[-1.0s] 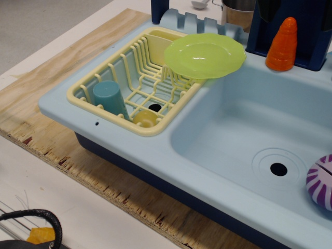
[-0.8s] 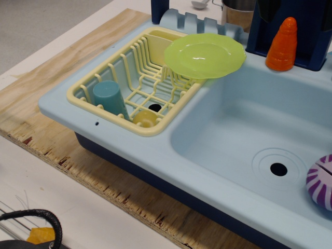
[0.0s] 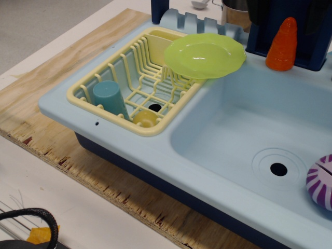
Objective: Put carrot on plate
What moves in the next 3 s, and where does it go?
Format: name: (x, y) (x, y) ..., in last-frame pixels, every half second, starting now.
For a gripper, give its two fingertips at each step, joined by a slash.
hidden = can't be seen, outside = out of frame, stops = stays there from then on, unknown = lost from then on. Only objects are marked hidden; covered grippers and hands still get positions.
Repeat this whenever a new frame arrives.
orange toy carrot: (283, 47) (282, 47) (281, 46) (279, 44) (270, 20) (223, 14) (222, 32)
black robot gripper: (255, 24)/(312, 34) (259, 26)/(302, 33) (269, 35)/(294, 38) (268, 35)/(292, 38) (260, 6)/(286, 9) (211, 1)/(233, 3) (197, 19)/(240, 17)

